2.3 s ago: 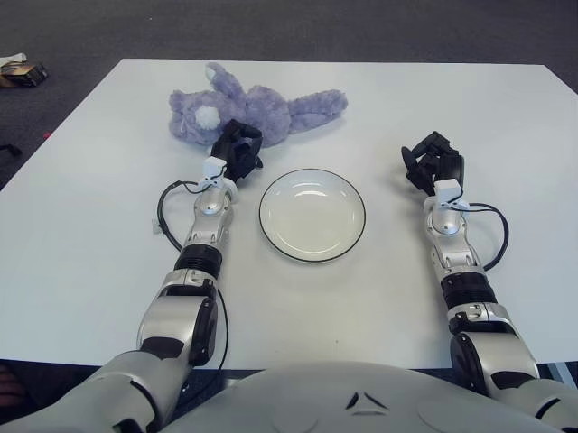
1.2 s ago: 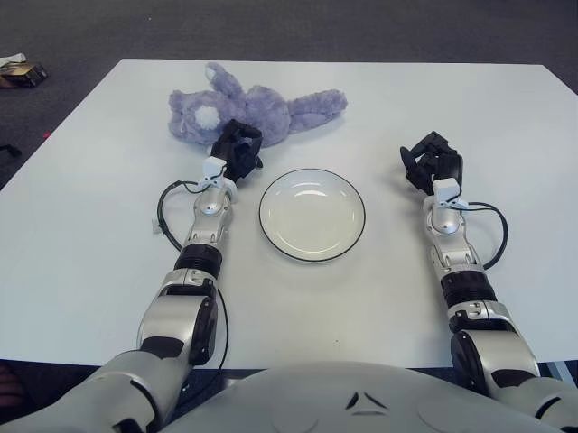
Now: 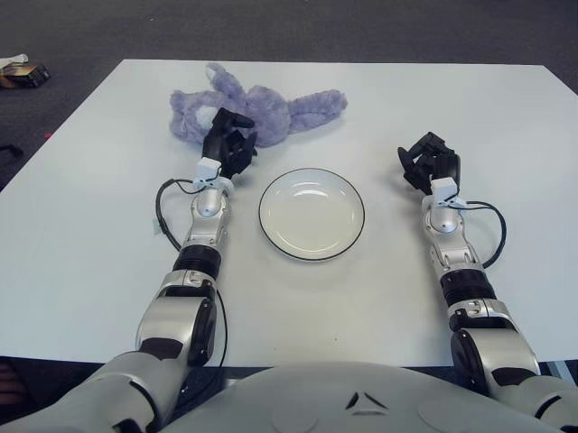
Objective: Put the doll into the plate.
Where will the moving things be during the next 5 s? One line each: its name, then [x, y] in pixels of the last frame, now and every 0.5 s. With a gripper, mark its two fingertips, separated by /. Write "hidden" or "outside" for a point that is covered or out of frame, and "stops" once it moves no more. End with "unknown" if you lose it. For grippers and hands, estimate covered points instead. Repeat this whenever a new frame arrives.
left gripper: [255, 133]/[254, 124] [252, 129]/[249, 120] [248, 134]/[244, 118] [245, 138]/[239, 115] [247, 140]/[241, 106] [246, 137]/[241, 97] [243, 129]/[237, 88] [243, 126]/[237, 83] [241, 125]/[235, 78] [233, 127]/[230, 72] [226, 130]/[226, 65]

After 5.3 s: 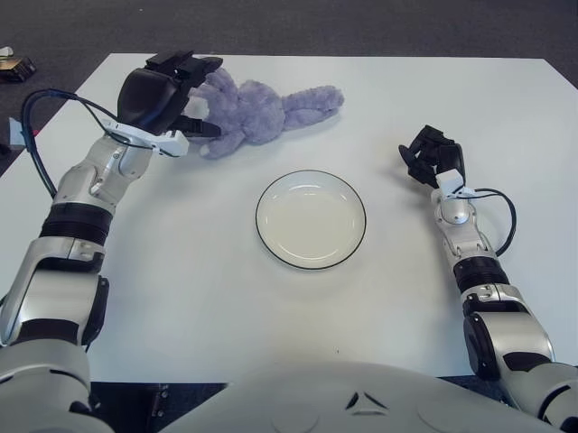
purple plush rabbit: [247, 112] [247, 112] [247, 112] [247, 112] [247, 112] [246, 112] [246, 111] [249, 112] [254, 114] [261, 117] [267, 118]
left gripper: [221, 131]/[223, 60] [216, 133]/[221, 64] [211, 136]/[219, 69] [209, 140]/[219, 77] [208, 142]/[218, 81] [208, 144]/[216, 83] [208, 145]/[212, 85] [217, 145]/[217, 88] [226, 147]/[223, 94] [234, 150]/[229, 99] [240, 151]/[236, 102]

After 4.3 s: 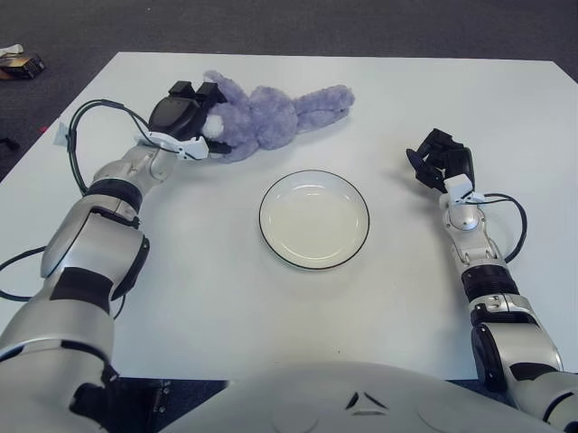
purple plush rabbit: [258, 116] [264, 117] [271, 119] [276, 118] [284, 116] [298, 115] [311, 114] [324, 112] [336, 109] [344, 105] [351, 102]
left gripper: [231, 150]/[227, 98] [238, 150]/[234, 101] [242, 153]/[241, 104] [242, 148]/[249, 106] [246, 141]/[261, 106] [258, 138]/[276, 106] [270, 135]/[291, 106] [282, 132]/[304, 105] [292, 128]/[316, 102] [300, 123]/[323, 97] [305, 120]/[328, 94]
right gripper: [407, 149]/[416, 154] [409, 149]/[418, 155] [410, 148]/[419, 154] [401, 141]/[411, 145] [390, 133]/[399, 132] [381, 128]/[388, 118] [373, 123]/[376, 104] [369, 115]/[369, 80] [368, 106]/[364, 58] [376, 97]/[367, 52] [381, 89]/[368, 50]

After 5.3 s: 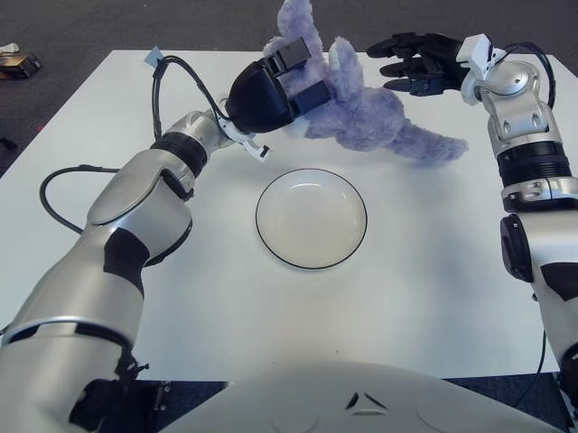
purple plush rabbit: [353, 102] [358, 100] [361, 98] [364, 100] [366, 104] [364, 107] [361, 104] [358, 106] stops
left gripper: [307, 120]/[331, 94] [310, 118]/[333, 91] [311, 116]/[334, 88] [312, 113]/[337, 85] [312, 110]/[337, 82] [310, 108]/[336, 80] [308, 108]/[332, 81] [309, 110]/[333, 85] [310, 110]/[335, 84] [311, 109]/[336, 82] [312, 107]/[338, 80]
right gripper: [383, 86]/[367, 52] [377, 83]/[364, 65] [384, 80]/[365, 74] [391, 97]/[368, 82] [396, 109]/[370, 87] [394, 110]/[366, 85] [390, 106]/[361, 82] [386, 109]/[358, 86] [383, 107]/[358, 83] [381, 110]/[359, 86] [376, 114]/[361, 90]

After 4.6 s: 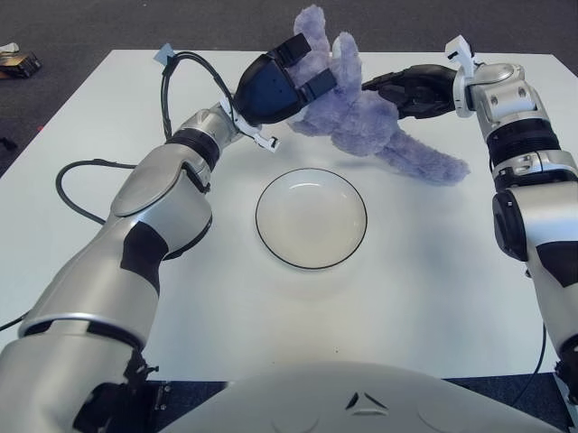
purple plush rabbit: [356, 107] [356, 110] [357, 112] [359, 115] [362, 119] [368, 134] [372, 142] [374, 140] [379, 132] [378, 126] [373, 128]
left gripper: [312, 108]/[336, 81] [312, 106]/[338, 79] [313, 104]/[340, 77] [315, 103]/[342, 75] [316, 101]/[346, 68] [320, 94]/[348, 55] [323, 90]/[348, 49] [325, 90]/[348, 47] [325, 87]/[346, 43] [323, 82]/[337, 32] [324, 78]/[325, 34]
right gripper: [380, 111]/[359, 88] [375, 114]/[362, 90] [370, 118]/[364, 93] [368, 126]/[365, 97] [368, 129]/[370, 99] [368, 135]/[375, 107] [370, 141]/[380, 113] [372, 142]/[384, 113] [378, 141]/[390, 109] [378, 147]/[388, 110] [380, 155]/[381, 115]

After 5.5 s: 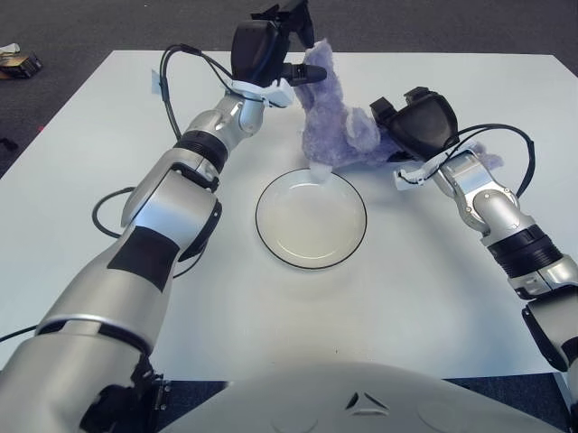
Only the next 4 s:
purple plush rabbit: [369, 132] [368, 133] [370, 133] [370, 133] [371, 131] [374, 127] [376, 123] stops
left gripper: [327, 74]/[312, 46] [330, 54]/[316, 39] [327, 53]/[321, 48] [321, 57]/[320, 41] [315, 63]/[316, 36] [308, 70]/[309, 43] [300, 77]/[303, 50] [298, 83]/[299, 62] [306, 88]/[303, 70]
right gripper: [387, 160]/[377, 121] [388, 158]/[373, 121] [391, 156]/[373, 121] [391, 156]/[373, 120] [392, 154]/[375, 119] [394, 150]/[379, 115] [396, 146]/[383, 111] stops

